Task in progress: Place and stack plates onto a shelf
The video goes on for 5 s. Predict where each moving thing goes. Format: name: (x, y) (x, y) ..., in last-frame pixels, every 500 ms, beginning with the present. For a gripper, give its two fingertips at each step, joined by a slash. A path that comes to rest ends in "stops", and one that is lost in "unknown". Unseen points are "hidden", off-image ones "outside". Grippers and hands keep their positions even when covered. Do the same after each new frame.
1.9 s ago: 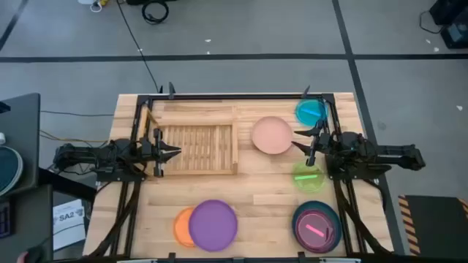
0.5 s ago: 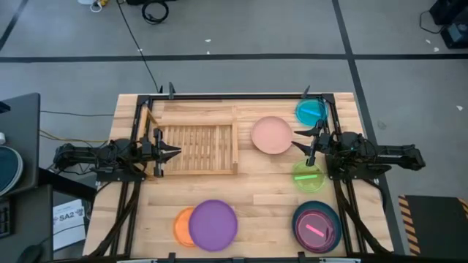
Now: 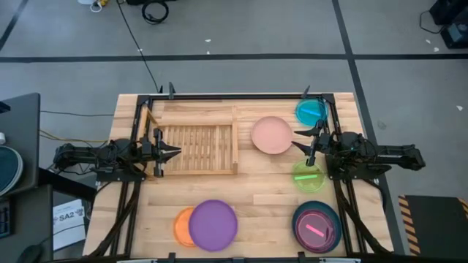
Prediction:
robot's right gripper: (291, 141)/(294, 132) (295, 136)/(298, 126) (305, 117)/(309, 110) (309, 94)/(316, 91) (308, 88)/(315, 87) (302, 100)/(310, 99) (297, 116)/(303, 112) (295, 120)/(301, 116) (297, 123)/(303, 118) (300, 127)/(306, 122) (304, 127)/(309, 122)

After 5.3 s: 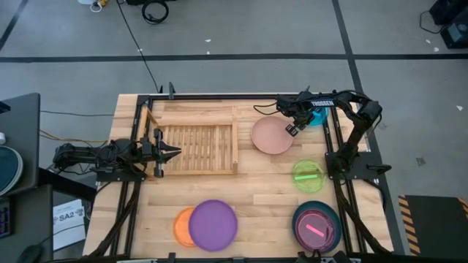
translucent blue plate: (312, 113) (316, 115) (313, 110) (302, 96) (275, 86) (244, 88) (231, 110) (229, 120) (228, 131) (226, 140) (225, 142)
robot's left gripper: (182, 150)/(182, 152) (182, 150)/(182, 152) (182, 150)/(182, 152) (182, 150)/(182, 152) (182, 150)/(182, 152) (180, 147)/(180, 149) (174, 139)/(174, 146) (183, 136)/(184, 146) (202, 134)/(203, 145) (214, 141)/(213, 152) (214, 143)/(213, 154)
robot's right gripper: (305, 126)/(308, 123) (306, 125)/(306, 124) (305, 120)/(305, 120) (295, 103)/(295, 103) (271, 86)/(271, 86) (252, 109)/(252, 109) (247, 126)/(246, 126) (245, 144)/(245, 143) (246, 149)/(245, 149) (246, 153)/(246, 153) (245, 154)/(245, 154)

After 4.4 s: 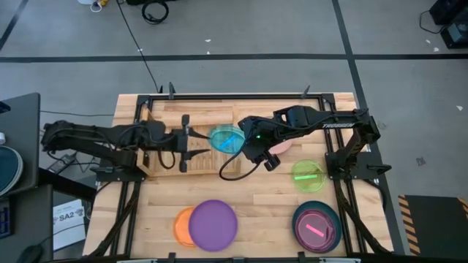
translucent blue plate: (227, 140) (225, 142) (224, 143) (223, 144) (222, 143) (222, 141) (221, 134) (210, 118) (193, 112) (183, 124) (174, 137)
robot's left gripper: (212, 140)/(211, 151) (214, 143)/(213, 154) (213, 148)/(211, 155) (212, 150)/(212, 153) (212, 151)/(212, 153) (212, 150)/(212, 152) (212, 147)/(212, 149) (207, 125)/(207, 126) (183, 122)/(183, 122) (175, 138)/(175, 139) (176, 144)/(176, 144)
robot's right gripper: (246, 152)/(246, 152) (245, 154)/(245, 154) (245, 154)/(244, 154) (243, 154)/(243, 153) (242, 154)/(242, 153) (242, 150)/(238, 144) (251, 135)/(248, 127) (280, 136)/(278, 127) (277, 145)/(276, 136) (277, 155)/(275, 147) (272, 154)/(271, 147)

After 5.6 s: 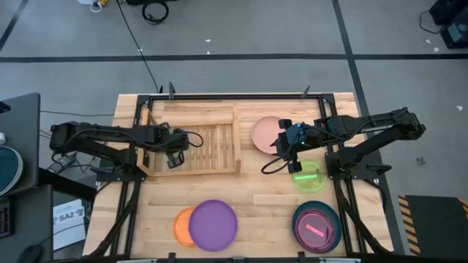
robot's left gripper: (176, 146)/(176, 146) (179, 150)/(179, 150) (179, 148)/(180, 152) (181, 146)/(184, 153) stops
robot's right gripper: (272, 154)/(271, 147) (272, 154)/(271, 147) (272, 154)/(271, 147) (272, 155)/(271, 148) (275, 155)/(273, 148) (276, 159)/(275, 152) (276, 155)/(276, 149) (276, 153)/(277, 147) (280, 154)/(281, 148) stops

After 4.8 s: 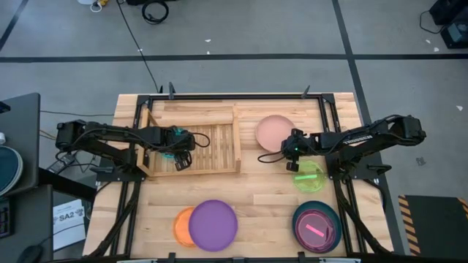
pale pink plate: (276, 134) (283, 131) (275, 124) (265, 107) (258, 114) (250, 121) (243, 136) (241, 140) (241, 141) (240, 142) (237, 136)
robot's left gripper: (184, 146)/(186, 153) (184, 146)/(186, 153) (184, 146)/(186, 153) (188, 143)/(190, 150) (207, 126)/(208, 135) (218, 123)/(218, 133) (228, 141)/(226, 151) (228, 145)/(226, 155) (226, 151)/(225, 155) stops
robot's right gripper: (283, 153)/(283, 149) (282, 150)/(282, 150) (274, 143)/(274, 142) (265, 125)/(265, 124) (264, 132)/(263, 131) (260, 143)/(260, 142) (256, 157)/(256, 156) (256, 159)/(255, 159) (255, 159)/(254, 158) (254, 158)/(253, 156) (252, 153)/(249, 145)

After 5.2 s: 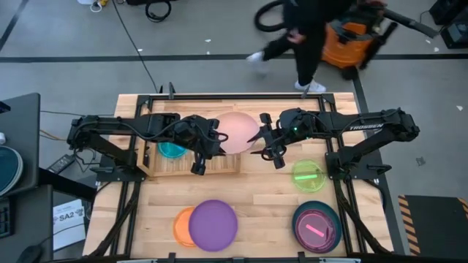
pale pink plate: (236, 132) (234, 129) (208, 111) (200, 121) (210, 134) (211, 137) (211, 139) stops
robot's left gripper: (225, 152)/(225, 153) (225, 150)/(225, 151) (207, 133)/(207, 134) (204, 142)/(204, 142) (212, 152)/(212, 152) (215, 155)/(215, 155) (214, 159)/(214, 160) (215, 158)/(215, 161) (215, 154)/(215, 163) (220, 151)/(220, 161) (224, 152)/(223, 162)
robot's right gripper: (251, 154)/(248, 143) (257, 146)/(254, 133) (277, 135)/(276, 121) (280, 137)/(279, 124) (275, 140)/(273, 128) stops

